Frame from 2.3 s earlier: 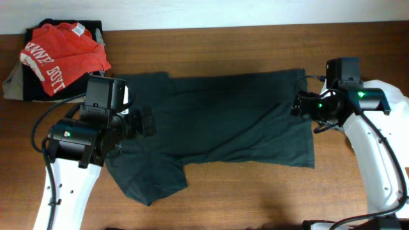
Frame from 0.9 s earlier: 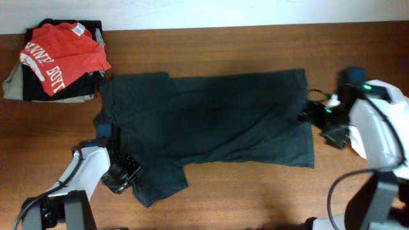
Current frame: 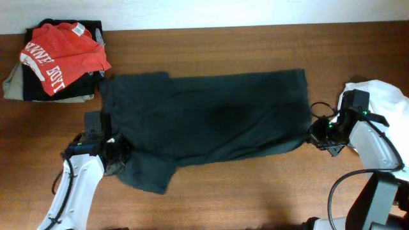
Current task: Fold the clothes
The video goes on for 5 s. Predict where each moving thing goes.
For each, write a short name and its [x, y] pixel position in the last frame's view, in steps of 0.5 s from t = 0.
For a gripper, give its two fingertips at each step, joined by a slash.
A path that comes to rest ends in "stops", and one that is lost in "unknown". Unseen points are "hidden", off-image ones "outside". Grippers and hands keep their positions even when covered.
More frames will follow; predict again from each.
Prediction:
dark green T-shirt with white lettering: [196, 122] [198, 110] [199, 100] [199, 100] [199, 100] [206, 101] [210, 103] [197, 103] [193, 103] stops
robot's left gripper: [129, 158]/[129, 158] [113, 105]/[113, 105] [108, 104]/[120, 93] [137, 120]/[143, 116] [111, 118]/[135, 104] [111, 119]/[135, 105] [112, 119]/[137, 105] [112, 119]/[137, 105] [112, 118]/[137, 104] [113, 126]/[137, 112] [101, 112]/[123, 102]
robot's right gripper: [310, 140]/[311, 140] [306, 96]/[306, 96] [296, 83]/[311, 99] [288, 82]/[309, 99] [308, 83]/[333, 93] [284, 88]/[295, 91] [284, 85]/[284, 85] [216, 88]/[227, 89] [209, 107]/[212, 107] [322, 69]/[351, 86] [343, 71]/[370, 92]

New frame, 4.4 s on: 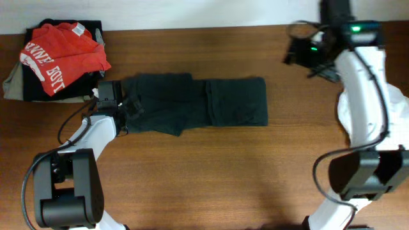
dark green T-shirt with white lettering: [192, 103] [192, 103] [192, 103] [177, 103] [160, 103] [187, 104] [196, 103] [203, 102] stops
robot's left gripper: [113, 120]/[137, 106] [90, 119]/[114, 105] [127, 102]/[147, 94] [143, 103]/[143, 103] [108, 86]/[108, 86] [179, 83]/[179, 83] [207, 91]/[209, 91] [227, 92]/[239, 93] [178, 95]/[202, 93] [217, 102]/[220, 102] [172, 80]/[194, 78]
robot's right gripper: [287, 60]/[318, 72] [343, 71]/[370, 92] stops

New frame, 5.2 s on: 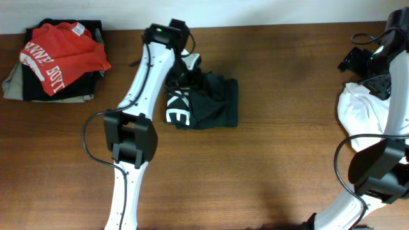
robot's left gripper: [187, 95]/[207, 94] [227, 112]/[227, 112] [210, 82]/[224, 84] [214, 108]/[228, 107] [242, 122]/[253, 125] [222, 86]/[235, 88] [250, 96]/[262, 101] [225, 77]/[238, 81] [245, 93]/[257, 96] [173, 56]/[204, 61] [160, 103]/[181, 99]

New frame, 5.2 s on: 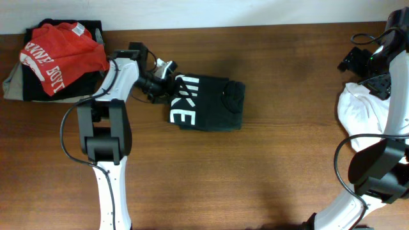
dark green T-shirt with white lettering: [206, 103] [200, 83] [130, 53] [79, 45] [68, 50] stops
robot's left gripper: [173, 100]/[190, 95] [203, 94]/[204, 94] [109, 23]/[109, 23] [40, 40]/[40, 40] [5, 39]/[35, 20] [48, 67]/[71, 44] [49, 67]/[71, 44] [49, 67]/[71, 44] [49, 67]/[71, 44] [49, 67]/[71, 44] [149, 102]/[180, 100]
robot's right gripper: [343, 72]/[370, 92] [343, 72]/[370, 92] [343, 72]/[370, 92] [343, 72]/[370, 92] [343, 72]/[370, 92] [320, 86]/[349, 107] [322, 90]/[358, 106] [291, 136]/[321, 135] [282, 140]/[313, 137] stops

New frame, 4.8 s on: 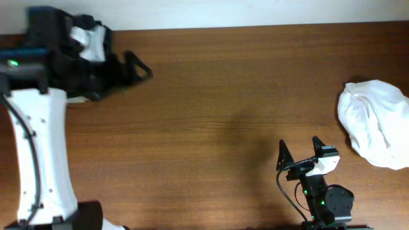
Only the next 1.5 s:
robot's left gripper: [112, 80]/[140, 66] [137, 123]/[168, 135] [109, 146]/[142, 145] [107, 146]/[141, 145]

